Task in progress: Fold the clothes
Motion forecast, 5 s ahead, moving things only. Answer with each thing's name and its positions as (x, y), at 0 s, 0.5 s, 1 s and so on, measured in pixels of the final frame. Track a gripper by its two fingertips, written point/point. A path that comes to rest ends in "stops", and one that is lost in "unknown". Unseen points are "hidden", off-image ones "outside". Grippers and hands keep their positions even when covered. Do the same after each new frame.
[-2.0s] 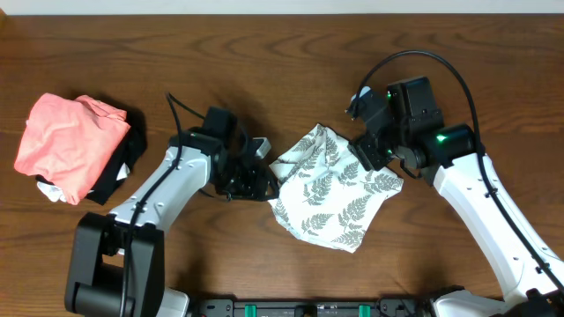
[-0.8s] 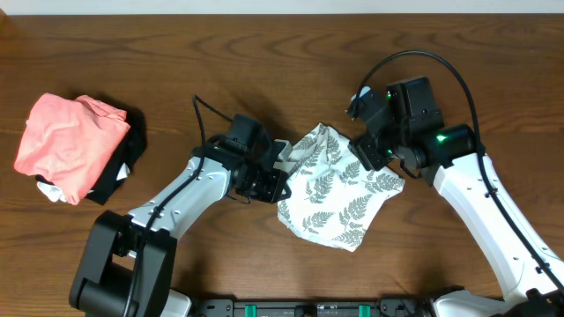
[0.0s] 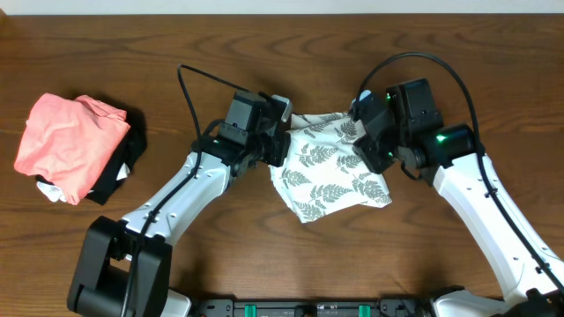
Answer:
white fern-print garment: (329, 166) (329, 166) (328, 162) (326, 158) (325, 155) (326, 155) (327, 155) (327, 155) (329, 153) (334, 151) (338, 150)
robot's left gripper: (288, 139)/(289, 140) (289, 138)/(289, 138) (294, 132)/(295, 133) (305, 124)/(306, 124) (288, 136)/(288, 136) (287, 136)/(288, 137) (287, 137)/(287, 137) (286, 138)/(287, 138) (284, 143)/(285, 143) (282, 141)/(285, 142) (259, 116)/(283, 123)
robot's right gripper: (355, 150)/(371, 138) (355, 158)/(370, 148) (350, 171)/(364, 161) (347, 169)/(361, 160) (349, 167)/(364, 160) (351, 166)/(369, 161) (343, 127)/(343, 127) (323, 133)/(323, 133) (325, 131)/(330, 131) (327, 130)/(335, 130) (337, 128)/(347, 127)

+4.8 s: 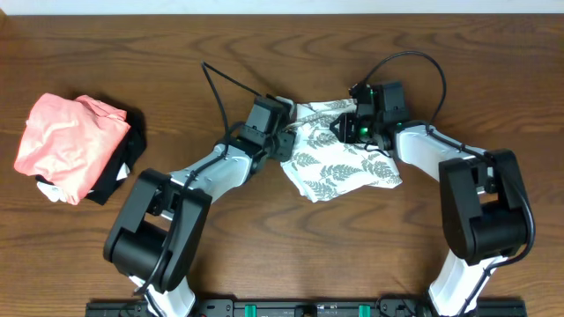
white fern-print garment: (337, 150) (339, 150) (341, 150) (341, 150) (340, 150) (337, 150) (337, 150) (337, 150) (340, 157) (347, 176) (352, 187)
robot's left gripper: (270, 130)/(291, 137) (240, 117)/(266, 122) (241, 144)/(266, 149) (251, 158)/(275, 162) (265, 168)/(288, 169) (268, 161)/(291, 163) (265, 155)/(288, 157) (257, 144)/(280, 145) (246, 139)/(269, 138) (246, 139)/(269, 138) (249, 120)/(271, 120)
robot's right gripper: (332, 128)/(341, 128) (346, 113)/(359, 111) (352, 146)/(365, 142) (363, 145)/(378, 141) (398, 152)/(414, 152) (387, 138)/(405, 138) (360, 90)/(378, 87) (321, 112)/(338, 103) (314, 137)/(329, 128) (320, 165)/(333, 153) (351, 128)/(358, 123)

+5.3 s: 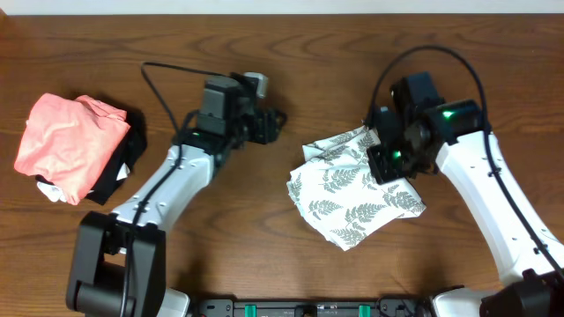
white fern-print garment: (352, 187) (352, 187) (344, 184) (342, 177) (341, 173) (341, 173) (341, 173) (334, 170) (316, 164) (306, 160) (310, 162)
robot's left gripper: (269, 112)/(288, 116) (289, 137)/(307, 142) (296, 156)/(314, 162) (301, 189)/(317, 193) (286, 185)/(302, 187) (277, 161)/(296, 165) (302, 181)/(320, 188) (312, 179)/(313, 179) (282, 146)/(283, 146) (268, 160)/(270, 160) (273, 162)/(275, 162)
robot's right gripper: (373, 176)/(375, 175) (383, 218)/(385, 218) (372, 214)/(378, 213) (361, 169)/(368, 167) (378, 167)/(386, 166) (382, 166)/(391, 165) (383, 169)/(391, 168) (383, 170)/(391, 168) stops

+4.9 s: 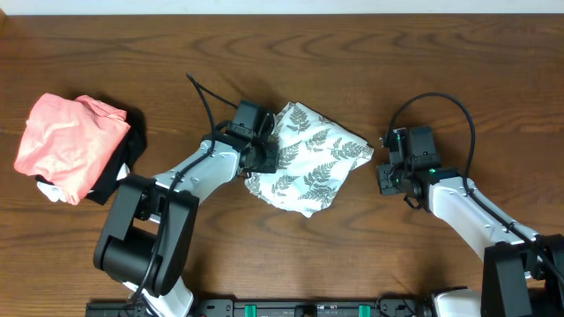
white fern-print garment: (306, 160) (322, 167) (313, 168) (308, 168) (308, 168) (308, 168) (304, 164) (304, 159) (310, 160) (336, 178) (337, 172)
robot's left gripper: (270, 160)/(272, 161) (287, 180)/(294, 180) (255, 168)/(293, 167) (237, 148)/(277, 148) (262, 164)/(272, 165) (264, 166)/(273, 167) (263, 142)/(264, 142) (263, 137)/(268, 139) (268, 145)/(272, 146) (305, 169)/(309, 171) (306, 169)/(309, 171)
robot's right gripper: (384, 174)/(391, 172) (384, 174)/(391, 172) (384, 174)/(391, 172) (384, 174)/(392, 172) (367, 166)/(368, 166) (351, 150)/(353, 149) (340, 157)/(342, 156) (341, 164)/(343, 163) (351, 175)/(354, 174) (370, 207)/(375, 206) (363, 176)/(371, 174)

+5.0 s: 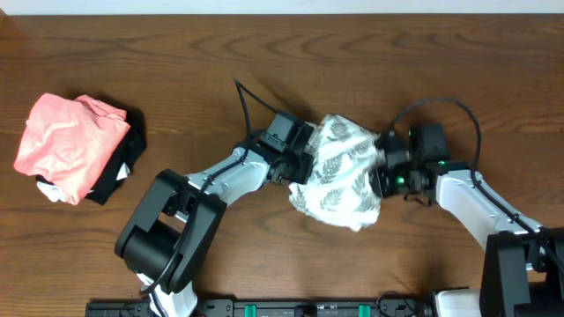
white fern-print garment: (337, 172) (342, 167) (347, 163) (348, 162) (349, 161) stops
robot's right gripper: (363, 176)/(371, 174) (373, 164)/(386, 162) (407, 189)/(420, 190) (383, 219)/(393, 219) (374, 209)/(382, 209) (372, 203)/(372, 203) (376, 200)/(376, 200) (382, 194)/(382, 194) stops

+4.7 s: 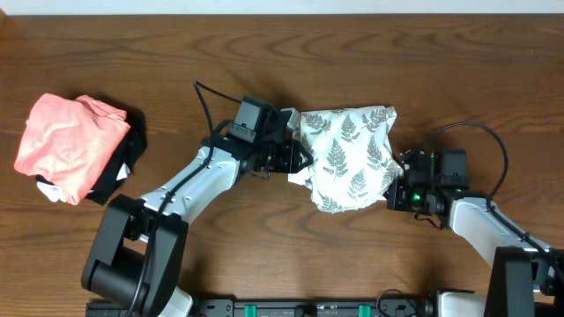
robot's left gripper: (303, 160)/(312, 160) (299, 168)/(309, 167) (306, 172)/(317, 173) (306, 175)/(318, 175) (317, 179)/(321, 179) (315, 171)/(316, 171) (306, 155)/(307, 155) (298, 175)/(314, 174) (312, 189)/(326, 189) (326, 182)/(327, 182) (305, 156)/(306, 156)

